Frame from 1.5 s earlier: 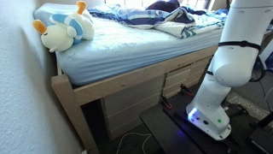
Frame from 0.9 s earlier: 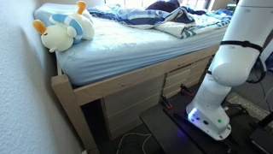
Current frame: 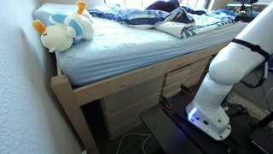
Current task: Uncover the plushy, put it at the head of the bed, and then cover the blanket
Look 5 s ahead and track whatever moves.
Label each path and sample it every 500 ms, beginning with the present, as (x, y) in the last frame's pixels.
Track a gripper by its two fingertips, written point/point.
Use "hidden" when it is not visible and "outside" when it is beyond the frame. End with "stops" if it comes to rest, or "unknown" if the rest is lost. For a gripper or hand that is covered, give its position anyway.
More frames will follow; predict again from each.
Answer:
gripper: outside outside/(140, 3) outside/(141, 4) outside/(153, 3) outside/(165, 3) outside/(178, 6) (182, 3)/(180, 11) (180, 4)/(178, 12) (179, 6)/(176, 14) (177, 6)/(175, 15) (179, 9)/(178, 17)

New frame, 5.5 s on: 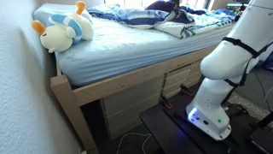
blue and white patterned blanket: (163, 19) (163, 18) (163, 18) (163, 18) (162, 17) (162, 17) (161, 18) (159, 19) (156, 20) (153, 22) (151, 21)
gripper: (178, 11)/(177, 14) (174, 13)/(174, 13) (169, 6)/(169, 6) outside outside outside outside outside (116, 7)/(116, 8) (104, 14)/(105, 15) (100, 3)/(100, 3)

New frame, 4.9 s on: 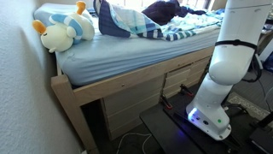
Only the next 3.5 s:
blue and white patterned blanket: (151, 21) (149, 21) (146, 22) (146, 24) stops
gripper: (100, 5)/(100, 5) outside outside (93, 8)/(93, 8) outside outside outside outside

